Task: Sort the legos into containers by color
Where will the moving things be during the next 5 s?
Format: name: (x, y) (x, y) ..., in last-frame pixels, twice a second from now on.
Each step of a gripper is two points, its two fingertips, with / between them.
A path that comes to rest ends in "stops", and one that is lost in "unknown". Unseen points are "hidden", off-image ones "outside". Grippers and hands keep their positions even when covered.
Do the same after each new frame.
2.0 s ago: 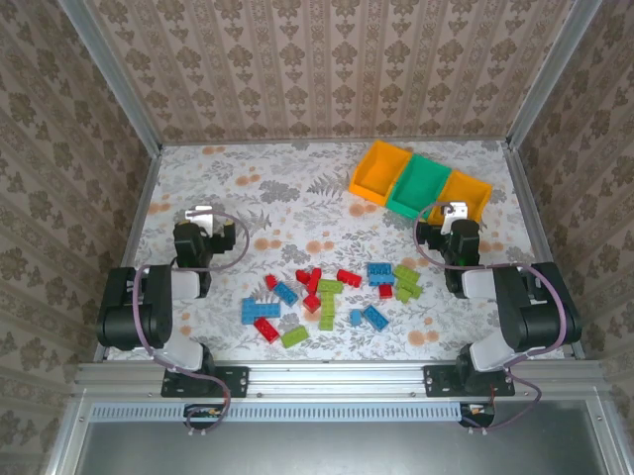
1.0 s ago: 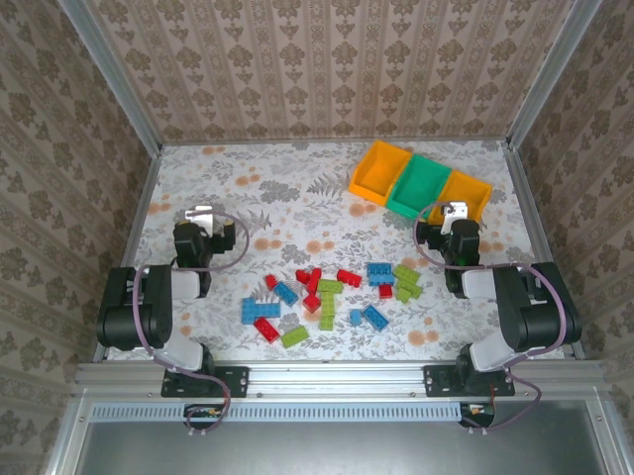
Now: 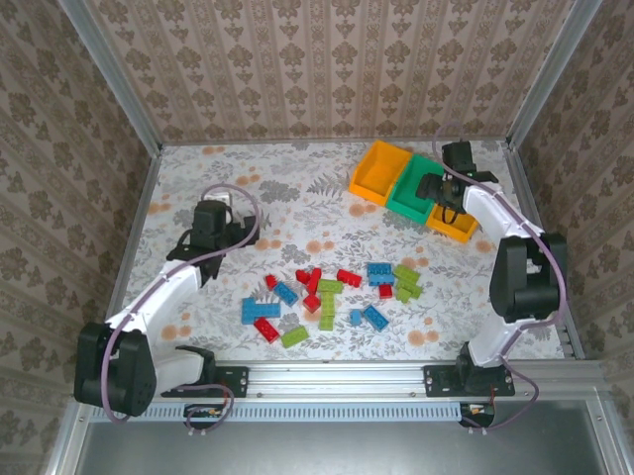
orange bin: (379, 172) (379, 172) (356, 181) (323, 197) (316, 214) stops
green bin: (417, 189) (417, 189) (397, 189) (367, 197) (361, 212) stops
orange bin: (459, 207) (459, 207) (441, 198) (411, 199) (406, 210) stops
long red brick: (349, 278) (349, 278) (349, 278) (349, 278) (349, 278) (349, 278) hidden hidden (348, 256) hidden (362, 222)
robot's left gripper: (214, 225)/(249, 222) (220, 244)/(255, 241) (218, 247)/(252, 243) (217, 249)/(251, 245) (216, 252)/(251, 248) (217, 251)/(252, 247) (218, 250)/(253, 246) (218, 250)/(253, 246) (217, 252)/(251, 248) (214, 270)/(248, 262) (227, 297)/(260, 290)
robot's right gripper: (426, 191)/(452, 201) (422, 207)/(442, 214) (412, 209)/(420, 210) (385, 215)/(392, 216) (377, 230)/(392, 229) (355, 241)/(380, 229) (343, 280)/(359, 261) (346, 284)/(353, 274) (347, 255)/(352, 250) (356, 210)/(362, 209) (355, 218)/(368, 217)

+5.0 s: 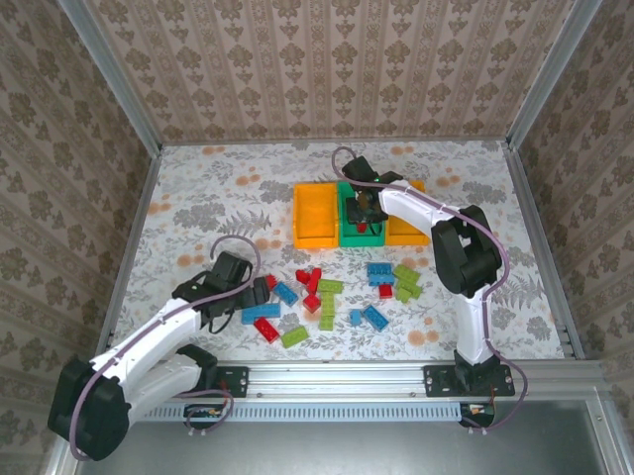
long blue brick: (248, 311) (248, 311) (247, 312) (247, 312) (257, 278) (287, 223) (313, 219) (320, 235) stops
robot's left gripper: (227, 296)/(260, 289) (229, 307)/(259, 299) (233, 308)/(256, 303) (236, 307)/(247, 304) (245, 278)/(255, 275) (288, 205)/(298, 204) (311, 203)/(321, 202) (314, 207)/(331, 207) (301, 211)/(327, 212) (266, 223)/(300, 223) (247, 253)/(280, 251)
robot's right gripper: (355, 218)/(368, 217) (354, 218)/(373, 217) (353, 210)/(378, 210) (357, 217)/(384, 217) (375, 234)/(401, 233) (368, 280)/(394, 272) (366, 312)/(391, 302) (370, 325)/(392, 316) (376, 321)/(385, 317) (343, 257)/(353, 256) (318, 217)/(327, 218)

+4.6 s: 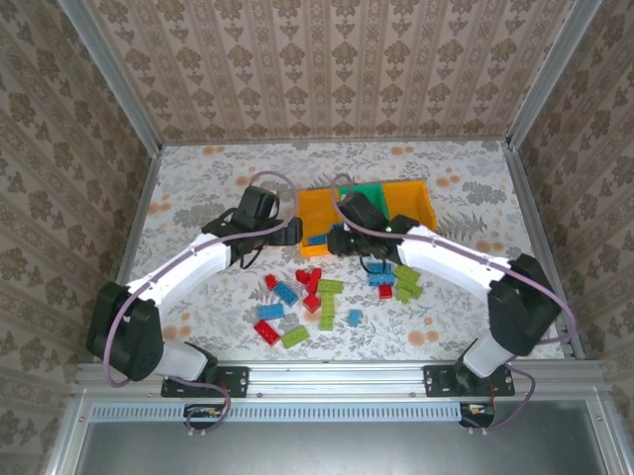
small red brick: (271, 282) (271, 282) (271, 282) hidden hidden (271, 283) hidden hidden hidden hidden (358, 221)
robot's left gripper: (260, 228)/(294, 228) (247, 260)/(279, 257) (253, 283)/(281, 275) (260, 291)/(285, 284) (259, 288)/(283, 280) (260, 284)/(278, 277) (265, 284)/(275, 280) (271, 263)/(278, 261) (340, 201)/(347, 201) (362, 209)/(370, 209) (355, 206)/(375, 206)
robot's right gripper: (333, 243)/(342, 242) (319, 220)/(329, 221) (315, 221)/(331, 222) (312, 220)/(333, 220) (320, 218)/(342, 218) (339, 225)/(362, 226) (363, 232)/(388, 233) (402, 244)/(429, 249) (392, 273)/(416, 275) (376, 292)/(399, 292) (371, 293)/(392, 291)

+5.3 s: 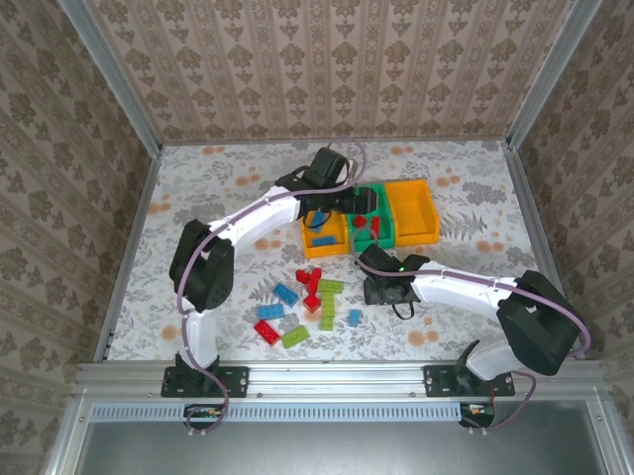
robot's left gripper: (345, 204)/(372, 204) (329, 210)/(358, 210) (307, 221)/(337, 220) (284, 245)/(315, 246) (277, 265)/(307, 269) (281, 275)/(308, 281) (288, 272)/(309, 277) (294, 273)/(307, 276) (296, 270)/(305, 272) (330, 223)/(339, 225) (366, 206)/(374, 208)
robot's right gripper: (373, 293)/(392, 292) (378, 297)/(391, 295) (377, 271)/(386, 270) (365, 226)/(373, 226) (359, 221)/(375, 222) (358, 222)/(379, 222) (362, 227)/(382, 228) (362, 227)/(383, 227) (368, 224)/(389, 225) (389, 246)/(412, 248) (376, 272)/(401, 274)

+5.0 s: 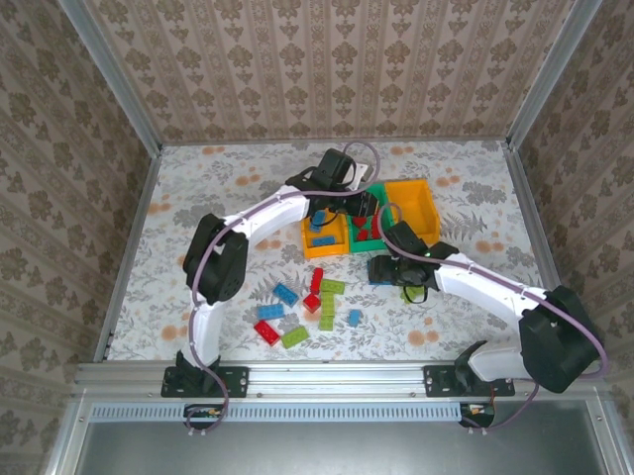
long blue brick: (381, 278) hidden hidden hidden hidden hidden (325, 233) stops
robot's left gripper: (366, 206)/(374, 208) (359, 207)/(378, 210) (344, 204)/(374, 210) (312, 216)/(342, 220) (270, 235)/(303, 236) (264, 264)/(295, 270) (270, 279)/(299, 292) (270, 284)/(299, 297) (278, 284)/(305, 298) (276, 288)/(302, 303) (276, 287)/(301, 303)
robot's right gripper: (376, 272)/(400, 274) (369, 281)/(396, 282) (368, 278)/(391, 279) (360, 268)/(381, 268) (323, 232)/(343, 233) (317, 227)/(340, 228) (317, 228)/(341, 229) (316, 227)/(342, 229) (323, 220)/(350, 223) (346, 221)/(373, 225) (358, 222)/(385, 227)

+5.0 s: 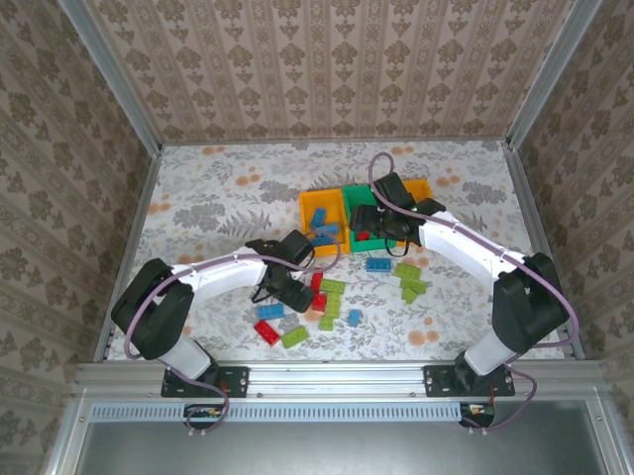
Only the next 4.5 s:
robot's left gripper: (276, 287)/(301, 303) (278, 287)/(299, 302) (282, 291)/(298, 304) (284, 259)/(303, 270) (308, 211)/(327, 213) (312, 211)/(341, 210) (305, 205)/(335, 206) (297, 221)/(328, 222) (285, 226)/(316, 225) (268, 239)/(300, 237)
robot's right gripper: (358, 222)/(385, 227) (363, 221)/(390, 227) (370, 221)/(398, 228) (373, 233)/(400, 239) (363, 266)/(391, 266) (361, 267)/(391, 267) (361, 267)/(390, 266) (363, 266)/(384, 264) (356, 256)/(378, 254) (322, 219)/(344, 218)

